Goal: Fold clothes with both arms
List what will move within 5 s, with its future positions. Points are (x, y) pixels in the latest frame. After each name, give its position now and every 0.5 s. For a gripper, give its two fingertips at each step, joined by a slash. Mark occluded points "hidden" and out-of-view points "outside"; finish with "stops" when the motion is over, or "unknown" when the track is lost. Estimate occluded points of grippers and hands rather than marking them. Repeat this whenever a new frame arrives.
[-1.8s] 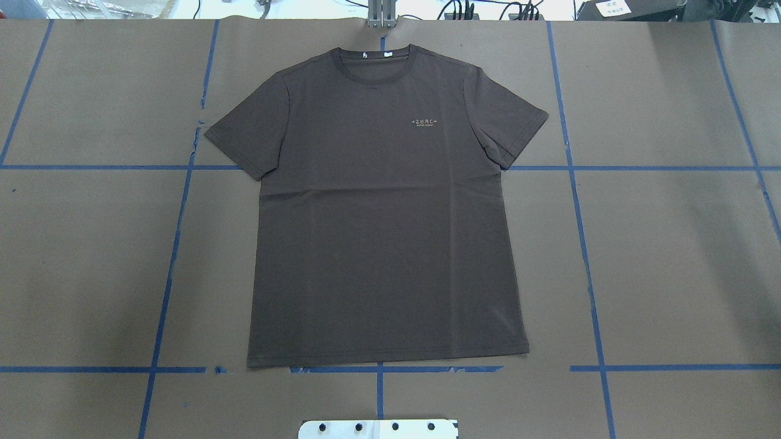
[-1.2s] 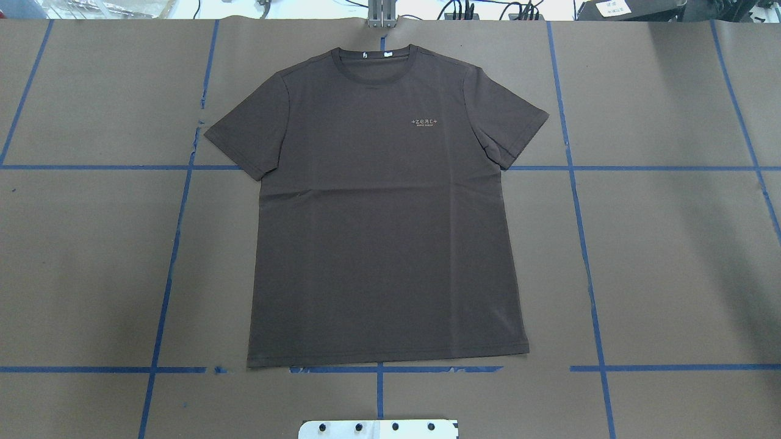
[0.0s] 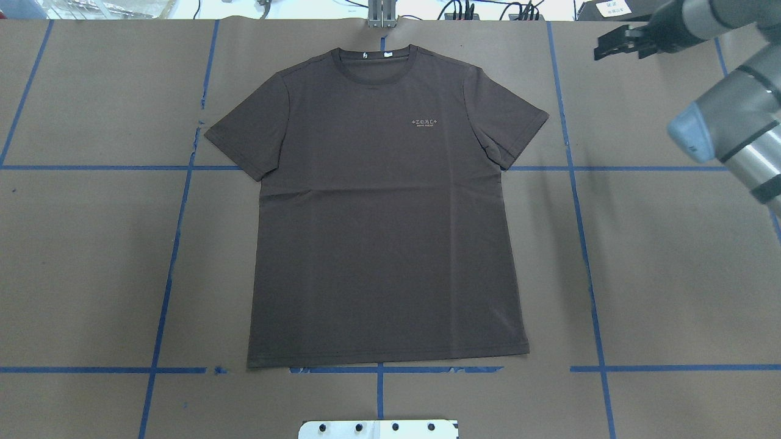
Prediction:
robot's right gripper: (598, 56)/(639, 54) (538, 80)/(570, 83) (527, 102)/(554, 104) (525, 109)/(551, 111) (528, 111)/(553, 113) (528, 113)/(553, 114) (533, 112)/(544, 113) (526, 105)/(527, 105) (475, 99)/(476, 99) (447, 110)/(447, 110) (444, 109)/(445, 109)

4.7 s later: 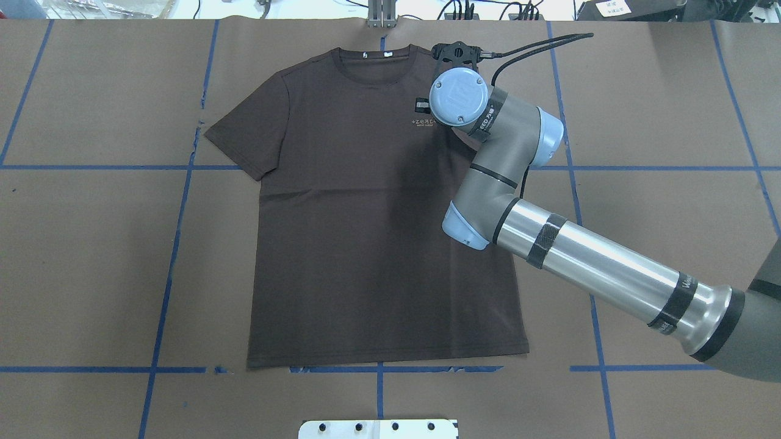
robot's left gripper: outside outside outside outside (61, 79)/(100, 81) (180, 110)/(201, 107) (203, 119)/(221, 116) (205, 126)/(223, 123) (205, 129)/(222, 126) stops
robot's right gripper: (445, 110)/(446, 111) (443, 108)/(444, 108) (431, 91)/(457, 94) (479, 47)/(526, 47) (609, 37)/(655, 30) (651, 38)/(696, 30) (654, 40)/(698, 32) (656, 43)/(700, 35) (657, 44)/(701, 36) stops

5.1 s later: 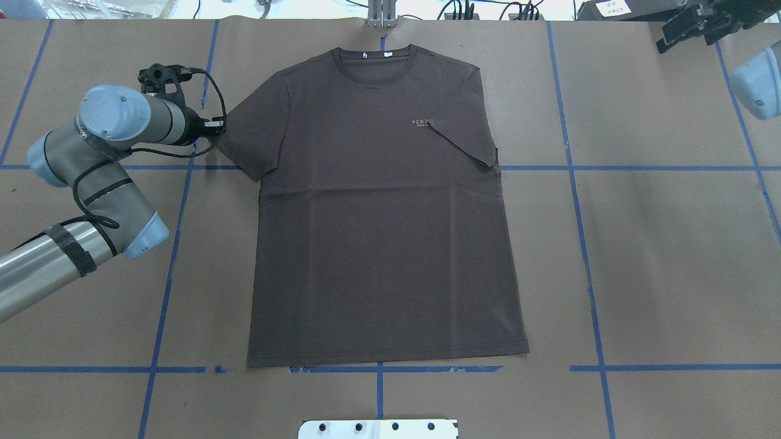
robot's left gripper: (210, 133)/(223, 131) (226, 125)/(227, 125) (270, 109)/(271, 109) (295, 116)/(295, 116) (299, 118)/(300, 118) (289, 119)/(308, 117) (264, 125)/(308, 125) (259, 196)/(304, 196) (257, 305)/(303, 298) (255, 352)/(286, 346) (251, 352)/(279, 346)
robot's right gripper: (660, 49)/(704, 41) (660, 49)/(704, 41) (660, 49)/(704, 41) (660, 49)/(704, 41) (660, 48)/(704, 41) (652, 49)/(696, 43) (578, 87)/(624, 89) (524, 199)/(573, 209) (502, 291)/(551, 302) (499, 308)/(547, 319) (498, 308)/(547, 318)

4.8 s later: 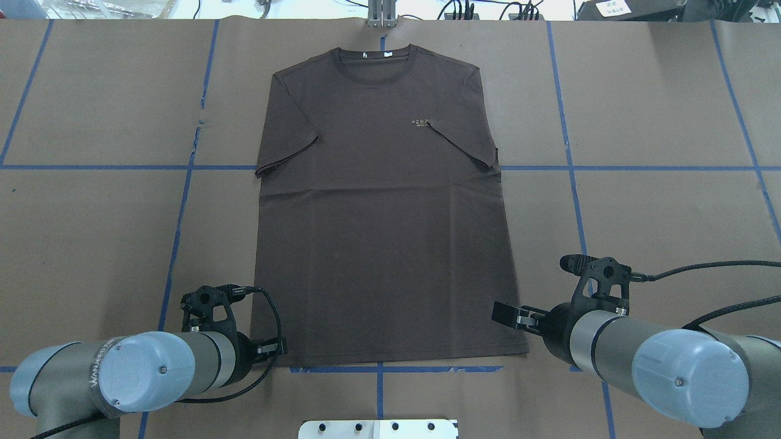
robot's left gripper: (252, 353)/(281, 347) (249, 350)/(277, 345) (248, 351)/(277, 346) (248, 352)/(276, 347) (249, 353)/(277, 349) (248, 355)/(276, 350) (247, 356)/(275, 351) (254, 357)/(271, 354) (264, 356)/(266, 356) (269, 354)/(270, 354) (270, 349)/(271, 349)
robot's right gripper: (498, 308)/(547, 319) (499, 308)/(547, 318) (499, 307)/(547, 318) (499, 307)/(547, 318) (499, 307)/(547, 318) (499, 307)/(547, 318) (499, 307)/(547, 318) (498, 307)/(547, 318) (501, 307)/(547, 317) (502, 310)/(543, 320) (496, 324)/(530, 332)

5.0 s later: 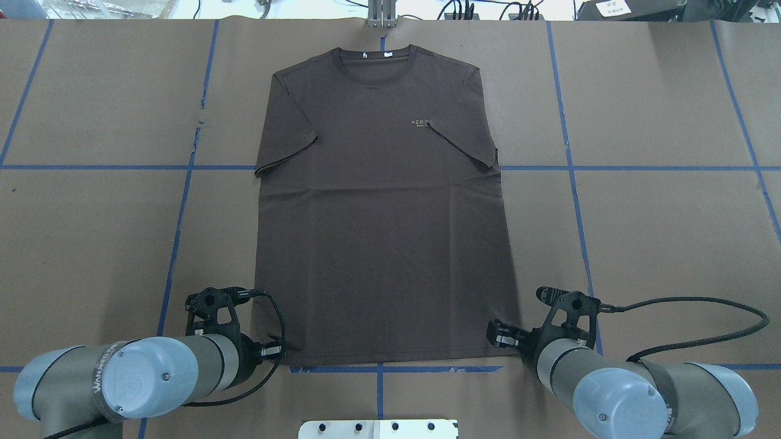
dark brown T-shirt: (383, 213) (383, 213) (383, 213) (383, 213) (383, 213) (381, 248) (378, 267) (376, 237) (375, 208) (373, 196) (372, 191)
robot's left gripper: (270, 350)/(271, 349) (269, 347)/(271, 347) (269, 346)/(271, 345) (269, 345)/(271, 345) (270, 345)/(271, 345) (241, 376)/(243, 375) (228, 363)/(230, 363) (238, 221)/(240, 221) (246, 155)/(247, 155) (263, 137)/(264, 137) (266, 136)/(267, 136)
robot's right gripper: (496, 324)/(531, 331) (500, 334)/(529, 339) (501, 340)/(530, 345) (508, 342)/(520, 344) (512, 340)/(513, 341) (533, 360)/(534, 361) (548, 353)/(550, 353) (521, 230)/(522, 231) (503, 156)/(504, 157) (479, 130)/(480, 130) (480, 129)/(481, 129)

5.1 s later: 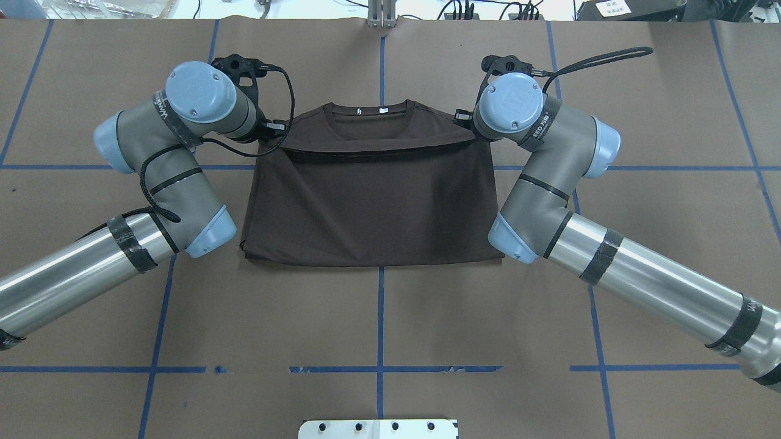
dark brown T-shirt: (372, 190) (372, 190) (372, 190) (372, 190) (372, 190) (372, 190) (371, 189) (362, 184) (308, 168) (291, 147) (289, 146)
robot's left gripper: (266, 136)/(267, 136) (254, 135)/(267, 137) (209, 166)/(250, 173) (219, 229)/(260, 230) (239, 246)/(259, 246) (244, 252)/(261, 251) (254, 258)/(254, 258) (232, 228)/(233, 228) (178, 119)/(178, 119) (197, 62)/(198, 62) (173, 54)/(207, 63)
robot's right gripper: (481, 129)/(482, 129) (480, 127)/(492, 129) (481, 118)/(524, 121) (484, 118)/(527, 120) (484, 117)/(527, 120) (484, 117)/(527, 120) (484, 118)/(527, 120) (485, 118)/(528, 121) (483, 118)/(526, 121) (470, 118)/(513, 122) (405, 117)/(444, 128)

